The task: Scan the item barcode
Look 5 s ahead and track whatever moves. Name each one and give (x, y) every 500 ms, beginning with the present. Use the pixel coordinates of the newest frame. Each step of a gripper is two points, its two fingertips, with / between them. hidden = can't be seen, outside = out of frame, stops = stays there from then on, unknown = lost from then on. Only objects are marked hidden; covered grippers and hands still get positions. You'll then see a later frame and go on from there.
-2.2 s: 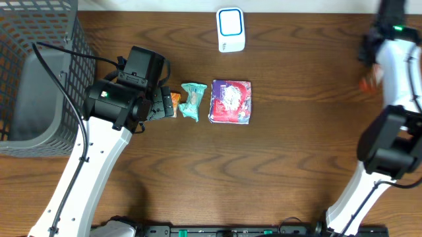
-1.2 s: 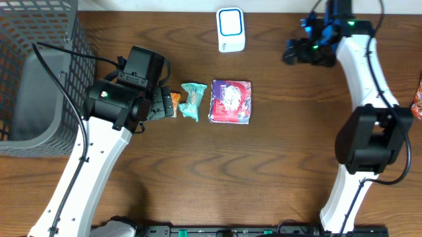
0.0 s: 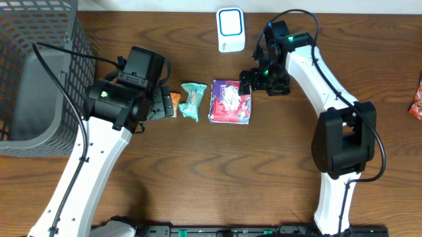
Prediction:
purple and pink packet: (230, 101) (230, 101) (230, 101) (230, 101) (230, 101) (230, 101) (232, 103) (257, 97) (289, 99) (288, 101) (273, 103)
robot's right gripper: (240, 94)/(267, 94) (240, 97)/(268, 99) (236, 97)/(263, 98) (235, 97)/(262, 98) (229, 98)/(256, 98) (228, 101)/(255, 102) (240, 109)/(241, 109) (268, 99)/(269, 99) (302, 100)/(303, 100) (297, 103)/(299, 103) (270, 106)/(282, 103)

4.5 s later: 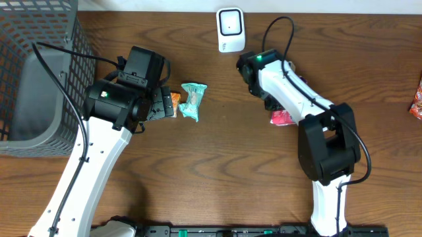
purple and pink packet: (288, 101) (273, 103) (263, 101) (260, 102) (259, 104) (269, 105) (288, 105) stops
robot's right gripper: (297, 103)/(299, 103) (270, 106)/(282, 103) (236, 110)/(263, 102) (222, 98)/(251, 92) (232, 100)/(258, 94) (263, 98)/(287, 93) (279, 101)/(310, 93) (259, 105)/(284, 100) (265, 115)/(283, 110) (271, 107)/(271, 107) (268, 102)/(268, 102)

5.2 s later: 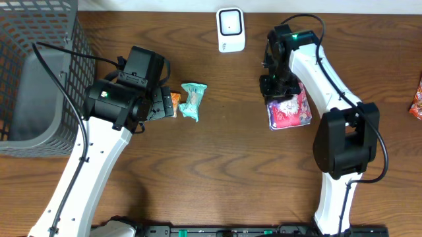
purple and pink packet: (288, 106) (288, 107) (285, 105) (267, 101) (251, 93) (258, 103) (268, 109) stops
robot's right gripper: (266, 102)/(277, 102) (263, 110)/(284, 105) (277, 115)/(277, 115) (252, 105)/(252, 105) (250, 91)/(250, 91) (273, 110)/(276, 112) (288, 112)/(299, 117) (279, 112)/(293, 116) (272, 113)/(288, 115) (284, 94)/(310, 97) (261, 92)/(289, 90)

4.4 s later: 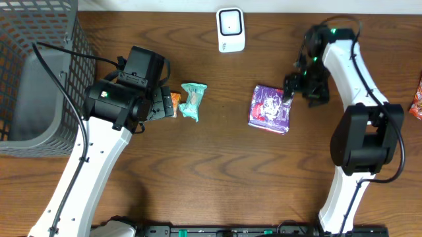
purple and pink packet: (270, 109) (270, 109) (270, 109) (270, 109) (271, 110) (267, 107) (246, 86) (253, 99) (271, 100) (286, 103) (283, 104)
robot's right gripper: (285, 100)/(309, 104) (264, 93)/(292, 92) (246, 88)/(274, 85) (242, 107)/(267, 102) (259, 107)/(260, 106) (256, 104)/(256, 104) (240, 77)/(240, 77) (255, 92)/(255, 92) (277, 89)/(293, 96) (281, 86)/(308, 93) (281, 101)/(308, 106)

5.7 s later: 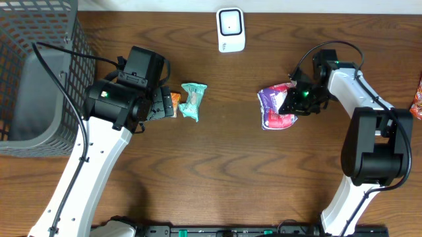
purple and pink packet: (278, 106) (266, 107) (263, 107) (261, 108) (259, 107) (251, 84) (241, 42) (235, 18) (259, 29) (342, 56) (390, 85)
robot's right gripper: (281, 112)/(284, 112) (266, 111)/(277, 113) (264, 95)/(281, 101) (266, 97)/(288, 103) (268, 109)/(268, 109) (260, 86)/(260, 86) (245, 37)/(245, 37) (241, 24)/(242, 24) (264, 36)/(264, 36) (359, 63)/(359, 63) (413, 82)/(413, 82)

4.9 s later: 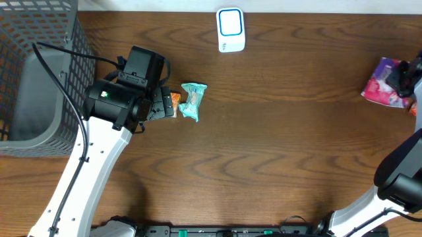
purple and pink packet: (389, 83) (396, 92) (399, 93) stops
robot's right gripper: (407, 84)/(407, 85) (406, 88)/outside (401, 89)/outside (333, 39)/(364, 49) (249, 64)/(274, 66) (210, 82)/(236, 79) (195, 87)/(219, 89) (188, 88)/(212, 93) (191, 98)/(210, 104) (191, 101)/(205, 105) (188, 104)/(201, 107)

